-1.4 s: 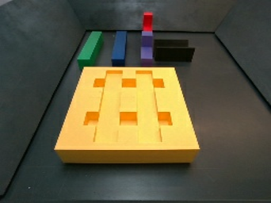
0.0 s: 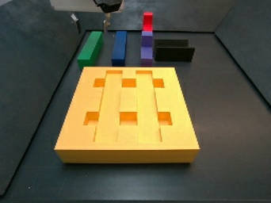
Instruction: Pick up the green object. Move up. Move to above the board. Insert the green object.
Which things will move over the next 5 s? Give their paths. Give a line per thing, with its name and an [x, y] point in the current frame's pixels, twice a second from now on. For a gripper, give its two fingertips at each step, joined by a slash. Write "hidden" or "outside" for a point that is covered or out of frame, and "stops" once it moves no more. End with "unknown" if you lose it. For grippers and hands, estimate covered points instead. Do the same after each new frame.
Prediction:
green block: [91, 50] [91, 50] [91, 49] [92, 49] [92, 48] [91, 48] [89, 35] hidden hidden hidden hidden
robot gripper: [79, 33]/[105, 34] [80, 43]/[105, 44] [83, 45]/[102, 46] [86, 46]/[100, 47] [87, 45]/[98, 47] [85, 45]/[97, 46] [83, 31]/[96, 33] outside outside outside outside

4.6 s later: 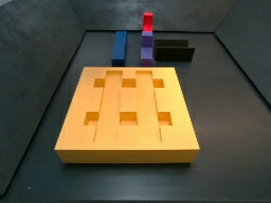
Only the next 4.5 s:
green block: hidden hidden hidden [90, 13] [96, 43] [103, 66] [106, 86] [107, 97] [107, 99] [108, 102]
robot gripper: outside outside outside outside [85, 38]/[113, 39] [91, 62]/[116, 62] [95, 82]/[119, 82] [96, 92]/[119, 92] [97, 94]/[119, 95] [98, 97]/[120, 97]

